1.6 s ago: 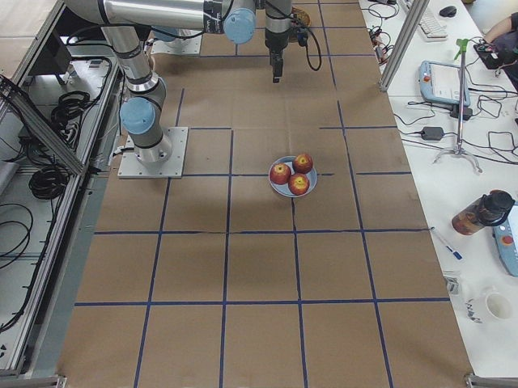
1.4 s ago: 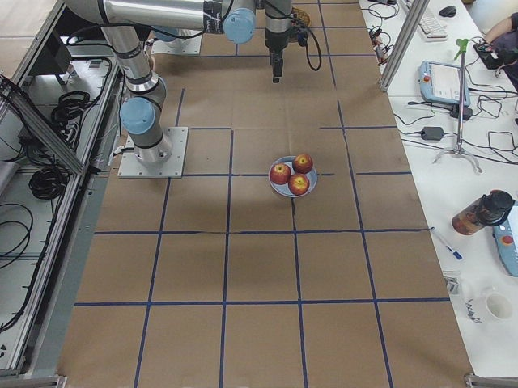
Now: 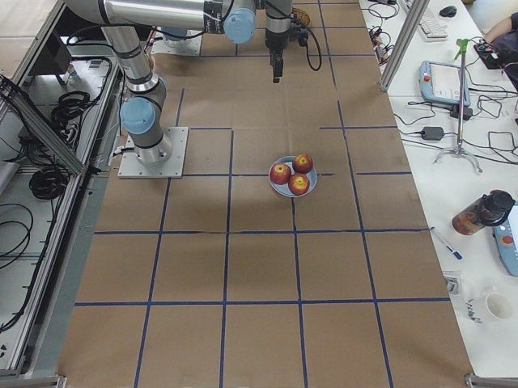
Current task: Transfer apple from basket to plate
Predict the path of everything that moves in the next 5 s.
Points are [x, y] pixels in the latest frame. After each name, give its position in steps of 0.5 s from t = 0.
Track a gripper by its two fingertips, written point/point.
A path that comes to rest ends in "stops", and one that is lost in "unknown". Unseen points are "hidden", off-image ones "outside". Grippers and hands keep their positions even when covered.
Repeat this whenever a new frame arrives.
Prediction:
robot's left gripper: outside/[277, 4] [292, 7]/[287, 15] [291, 19]/[286, 27] [291, 25]/[287, 32] [293, 24]/[290, 29] [297, 30]/[295, 35] [293, 59]/[292, 65] [294, 77]/[292, 83] [292, 81]/[290, 89] [293, 72]/[290, 83] [294, 34]/[291, 44]

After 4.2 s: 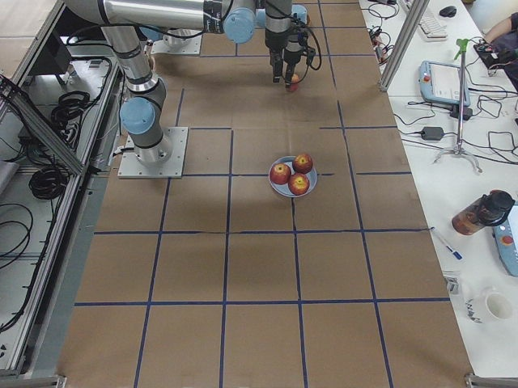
red-yellow apple: [291, 82] [291, 82] [291, 82] [291, 82] [291, 82] [291, 82] [293, 80] [294, 78] [295, 75] [302, 77] [302, 102]
robot's left gripper: [292, 79]/[289, 89] [295, 62]/[292, 73] [291, 17]/[288, 27] outside/[274, 0] outside/[270, 4] stops
robot's right gripper: [274, 67]/[276, 83] [274, 67]/[276, 83] [274, 66]/[276, 83] [280, 63]/[283, 78] [288, 55]/[289, 69] [291, 65]/[291, 78] [291, 77]/[291, 90] [291, 82]/[291, 91] [295, 77]/[296, 84] [301, 73]/[301, 81] [300, 103]/[302, 112]

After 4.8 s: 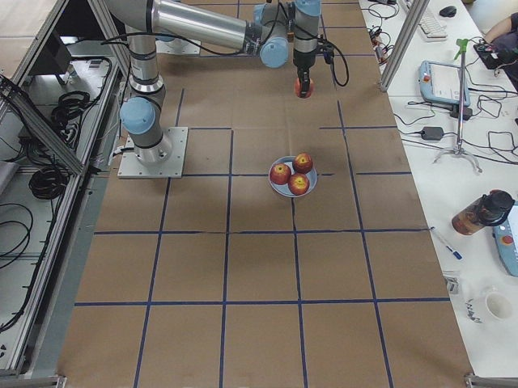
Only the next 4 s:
red-yellow apple: [303, 88] [301, 116] [299, 144] [297, 159] [295, 162] stops
robot's right gripper: [301, 86]/[303, 94] [298, 122]/[300, 132] [295, 150]/[298, 160] [295, 162]/[298, 173] [292, 162]/[295, 174] [292, 157]/[296, 176] [303, 133]/[309, 152] [292, 88]/[296, 106] [282, 68]/[284, 84]

